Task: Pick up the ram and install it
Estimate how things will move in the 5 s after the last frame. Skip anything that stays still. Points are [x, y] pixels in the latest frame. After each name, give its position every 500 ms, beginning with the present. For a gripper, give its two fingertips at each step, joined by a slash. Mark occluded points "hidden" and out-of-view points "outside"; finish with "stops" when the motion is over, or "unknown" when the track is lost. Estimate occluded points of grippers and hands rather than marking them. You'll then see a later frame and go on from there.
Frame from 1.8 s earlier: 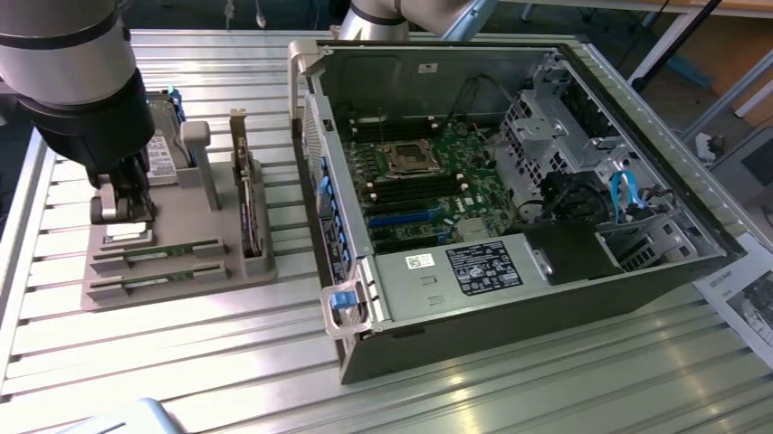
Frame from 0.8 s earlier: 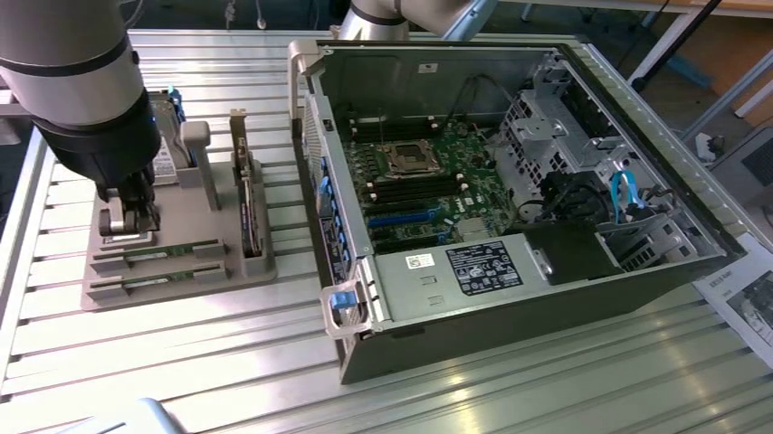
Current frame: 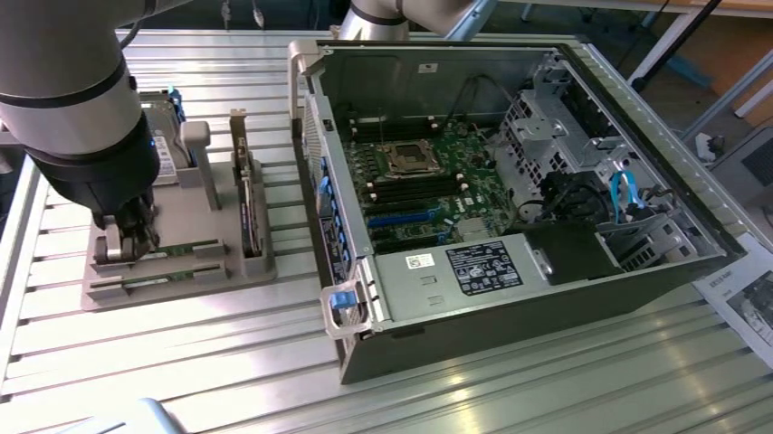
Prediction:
black two-finger gripper: [146, 258]/[147, 244] [146, 260]/[147, 245] [146, 261]/[147, 247] [147, 263]/[148, 248] [151, 263]/[152, 248] [156, 263]/[157, 248] [158, 267]/[159, 253] [160, 272]/[161, 258] [163, 277]/[163, 263] [165, 282]/[165, 268] [167, 287]/[167, 273]

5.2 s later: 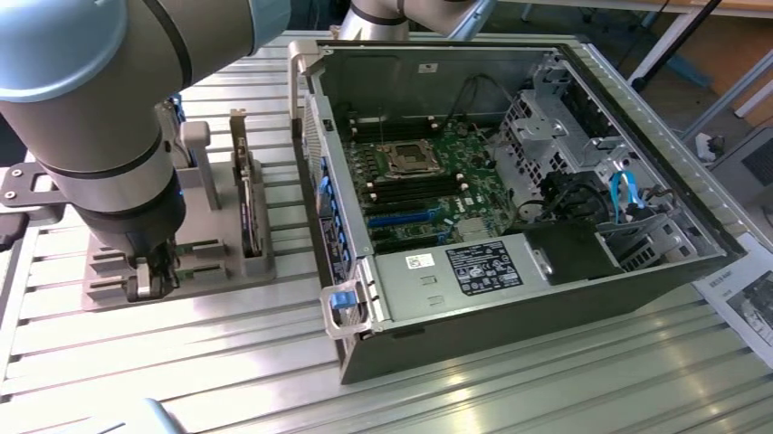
black two-finger gripper: [168, 288]/[168, 274] [169, 286]/[169, 271] [173, 284]/[173, 270] [179, 283]/[179, 269] [180, 283]/[179, 268] stops

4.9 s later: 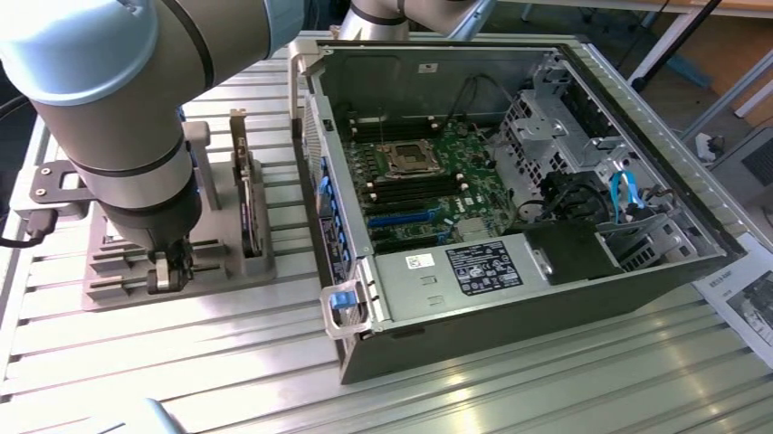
green RAM stick: [157, 278] [157, 278] [157, 278] [157, 278] [157, 278] [157, 278] [156, 278] [154, 274] [151, 268] [147, 261] [140, 251]
black two-finger gripper: [184, 280]/[182, 269] [183, 277]/[182, 271] [182, 276]/[182, 272] [181, 276]/[181, 272] [181, 276]/[181, 272] [181, 276]/[181, 272] [180, 275]/[180, 272] [179, 271]/[179, 267] [176, 265]/[176, 261] [172, 257]/[172, 253] [167, 247]/[167, 244]

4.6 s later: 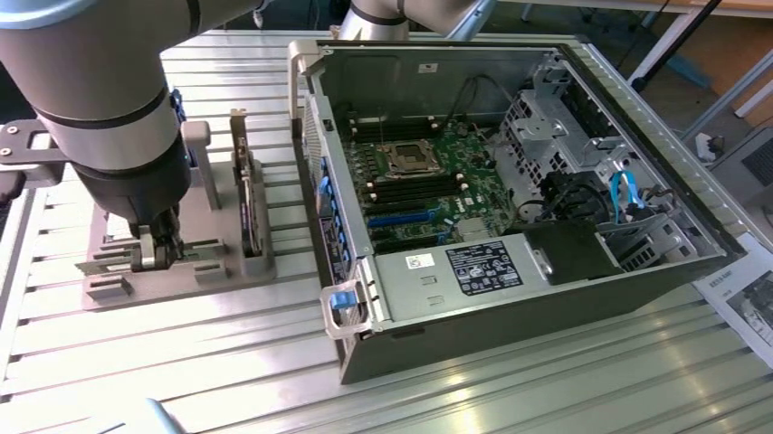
green RAM stick: [146, 259] [139, 249] [132, 239] [124, 228] [117, 218] [110, 204] [103, 190] [96, 175] [90, 161] [95, 158] [104, 157]
black two-finger gripper: [172, 256]/[172, 252] [166, 245]/[166, 242] [160, 235]/[160, 231] [154, 225]/[154, 221] [149, 215]/[149, 211] [141, 200]/[141, 196] [133, 185]/[134, 182] [125, 171]/[126, 167] [118, 156]/[119, 152] [125, 153]/[127, 149] [137, 152]/[138, 149]

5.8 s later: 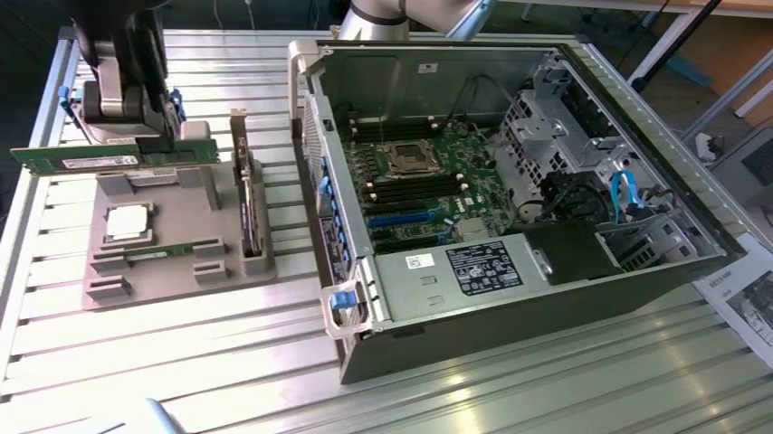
green RAM stick: [117, 157] [132, 156] [150, 155] [178, 154] [204, 153] [231, 152] [257, 150] [279, 149] [307, 149] [332, 148] [353, 147]
black two-finger gripper: [156, 152]/[157, 148] [172, 151]/[173, 147] [190, 150]/[191, 147] [216, 149]/[216, 146] [242, 149]/[242, 145] [268, 148]/[268, 144] [293, 147]/[293, 143] [316, 146]/[316, 142] [343, 145]/[342, 141] [366, 144]/[365, 141] [386, 143]/[385, 140]

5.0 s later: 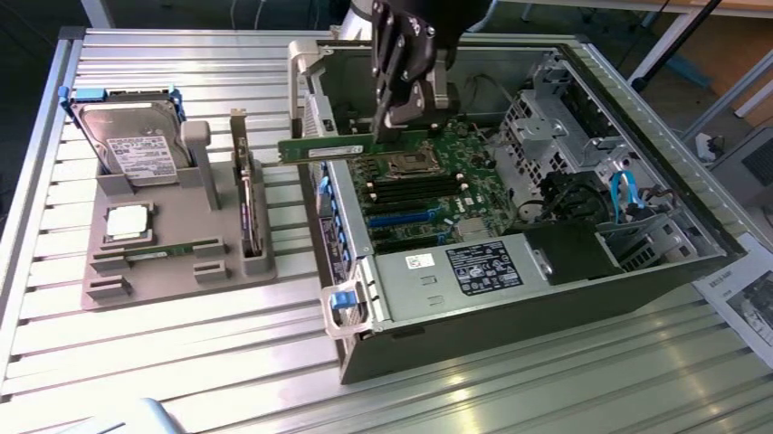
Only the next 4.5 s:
green RAM stick: [353, 147] [370, 146] [388, 145] [405, 144] [421, 143] [435, 142] [449, 141] [468, 140] [480, 140] [487, 140]
black two-finger gripper: [386, 143]/[385, 140] [403, 142]/[402, 138] [422, 141]/[420, 138] [438, 140]/[437, 137] [454, 140]/[452, 136] [468, 139]/[466, 135] [482, 138]/[479, 134] [498, 136]/[496, 133] [510, 136]/[508, 132] [517, 135]/[515, 131]

